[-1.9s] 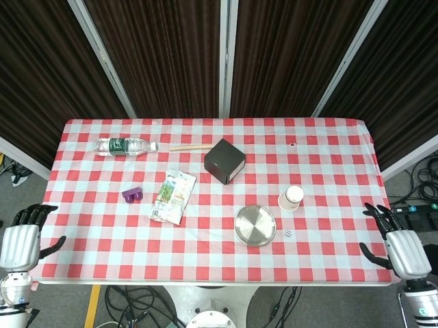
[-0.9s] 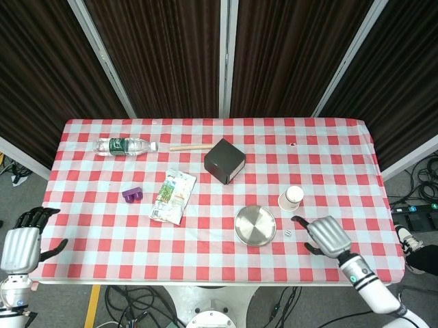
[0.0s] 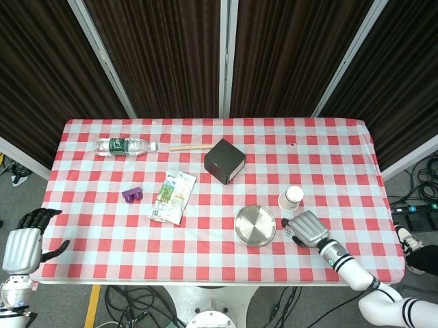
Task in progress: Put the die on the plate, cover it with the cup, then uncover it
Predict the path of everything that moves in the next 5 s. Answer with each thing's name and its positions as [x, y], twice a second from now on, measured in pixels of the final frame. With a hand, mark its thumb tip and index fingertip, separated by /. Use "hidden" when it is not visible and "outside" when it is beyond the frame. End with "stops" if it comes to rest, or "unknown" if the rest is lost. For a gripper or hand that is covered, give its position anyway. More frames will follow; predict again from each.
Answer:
small white die: [288, 233] [288, 232] [273, 229] [258, 228] [253, 228] [253, 228] [253, 228] [253, 228] [253, 228] hidden hidden
white paper cup: [291, 198] [291, 198] [291, 198] [291, 198] [291, 198] [291, 198] [291, 198] [282, 204] [267, 214] [253, 223] [255, 220]
right robot hand: [294, 238]/[284, 226] [291, 236]/[284, 228] [276, 233]/[269, 227] [267, 232]/[253, 218] [282, 222]/[264, 191] [305, 207]/[294, 171] [301, 207]/[292, 179] [289, 211]/[280, 189] [275, 220]/[264, 201] [261, 229]/[247, 212] [263, 226]/[250, 208]

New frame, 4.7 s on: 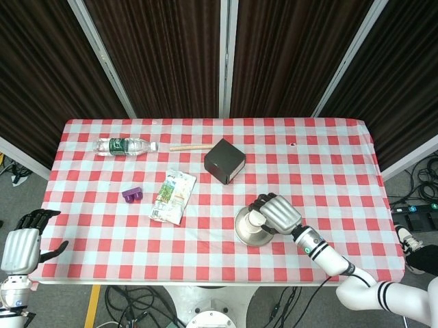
white paper cup: [254, 221] [256, 220] [256, 221] [255, 221] [253, 228] [252, 230] [251, 232] [251, 231] [252, 233] [253, 232] [254, 228]
right robot hand: [262, 226]/[249, 209] [263, 226]/[251, 208] [264, 225]/[252, 208] [263, 226]/[250, 209] [261, 233]/[247, 217] [260, 234]/[246, 219] [260, 236]/[245, 221] [260, 235]/[245, 221] [261, 237]/[246, 223] [261, 237]/[246, 222] [263, 233]/[249, 218]

